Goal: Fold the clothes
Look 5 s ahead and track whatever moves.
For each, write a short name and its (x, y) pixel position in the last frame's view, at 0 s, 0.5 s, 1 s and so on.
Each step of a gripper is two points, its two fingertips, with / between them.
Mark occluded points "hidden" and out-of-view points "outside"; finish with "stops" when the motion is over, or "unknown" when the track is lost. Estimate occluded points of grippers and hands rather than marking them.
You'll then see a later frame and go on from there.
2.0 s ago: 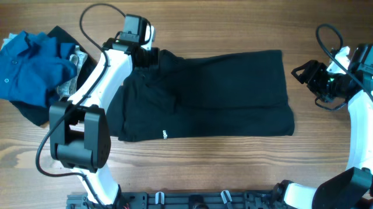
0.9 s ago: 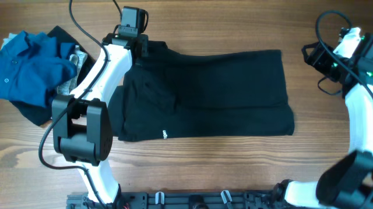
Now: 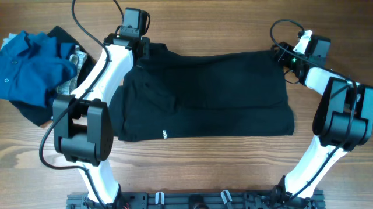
black polo shirt: (202, 96) (202, 96) (202, 97) (199, 103) (197, 107) (197, 108) (197, 108) (197, 109) (197, 113) (197, 113) (193, 112)
robot's left gripper: (134, 47)/(134, 47) (135, 48)/(135, 48) (134, 52)/(134, 52) (129, 74)/(129, 74) (123, 88)/(123, 88) (114, 95)/(129, 95) (134, 87)/(148, 86) (145, 108)/(145, 108) (144, 102)/(144, 102) (139, 111)/(144, 111) (145, 102)/(147, 102)
robot's right gripper: (273, 46)/(286, 53) (272, 51)/(272, 51) (283, 47)/(283, 47) (288, 83)/(288, 83) (290, 94)/(291, 94) (283, 96)/(298, 107) (279, 82)/(292, 92) (274, 107)/(275, 108) (279, 116)/(284, 120) (274, 99)/(286, 109) (285, 101)/(296, 115)

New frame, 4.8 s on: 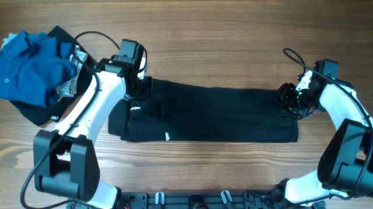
black polo shirt: (197, 113) (188, 111) (182, 111) (182, 111) (195, 109) (194, 108) (188, 108) stops
robot's left gripper: (144, 95)/(145, 95) (132, 102)/(133, 102) (109, 100)/(109, 100) (108, 99)/(109, 99) (98, 89)/(100, 88) stops
robot's right gripper: (272, 98)/(284, 108) (283, 109)/(296, 125) (259, 107)/(273, 116) (262, 117)/(262, 117) (294, 100)/(294, 100) (243, 90)/(244, 90) (230, 92)/(231, 92) (209, 94)/(218, 96) (232, 97)/(232, 97) (228, 93)/(228, 93) (212, 88)/(212, 88)

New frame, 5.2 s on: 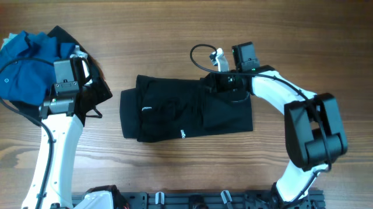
black polo shirt: (185, 108) (185, 108) (185, 108) (185, 108) (188, 110) (194, 107) (201, 100) (207, 101) (213, 102) (215, 102) (217, 102)
robot's left gripper: (100, 90)/(103, 88) (99, 91)/(105, 88) (108, 98)/(125, 91) (126, 107)/(147, 102) (151, 104)/(157, 104) (150, 96)/(150, 96) (186, 84)/(187, 84) (216, 95)/(227, 95) (178, 90)/(190, 89) (176, 89)/(187, 89) (174, 89)/(186, 88)
robot's right gripper: (200, 84)/(200, 84) (220, 121)/(220, 121) (228, 101)/(229, 101) (226, 112)/(226, 112) (226, 111)/(226, 111) (230, 116)/(230, 116) (245, 115)/(245, 115) (244, 115)/(245, 115) (238, 106)/(253, 109) (232, 104)/(233, 105) (256, 102)/(267, 108)

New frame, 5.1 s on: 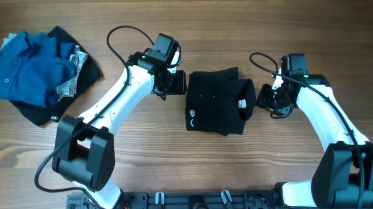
black polo shirt: (218, 102) (216, 102) (216, 102) (216, 102) (217, 102) (217, 102) (216, 102) (217, 102) (217, 102) (202, 94) (129, 56)
robot's left gripper: (173, 90)/(186, 89) (172, 90)/(186, 90) (172, 90)/(186, 90) (168, 95)/(185, 95) (169, 93)/(186, 93) (174, 105)/(191, 106) (174, 104)/(192, 105) (175, 102)/(192, 103) (173, 89)/(195, 85) (201, 106)/(213, 107) (193, 98)/(194, 98)
robot's right gripper: (255, 102)/(264, 106) (234, 110)/(236, 110) (261, 106)/(265, 107) (232, 116)/(235, 116) (262, 114)/(262, 114) (233, 111)/(244, 112) (251, 116)/(251, 116) (226, 102)/(226, 102) (231, 107)/(231, 107) (231, 107)/(231, 107) (233, 113)/(234, 113)

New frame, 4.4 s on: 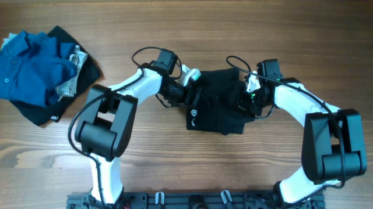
black polo shirt: (217, 102) (143, 64) (70, 26) (57, 35) (45, 45) (35, 52) stops
robot's left gripper: (197, 105)/(211, 106) (205, 106)/(206, 106) (70, 33)/(72, 32) (12, 76)/(25, 56) (43, 72)/(69, 60) (82, 98)/(118, 94) (81, 97)/(118, 93) (81, 97)/(118, 93) (81, 97)/(118, 93) (81, 97)/(118, 93) (73, 81)/(112, 77)
robot's right gripper: (231, 107)/(231, 108) (231, 112)/(231, 112) (238, 100)/(240, 101) (239, 104)/(240, 104) (244, 83)/(249, 83) (243, 82)/(271, 70) (239, 68)/(267, 59) (259, 101)/(292, 92) (258, 110)/(289, 104) stops

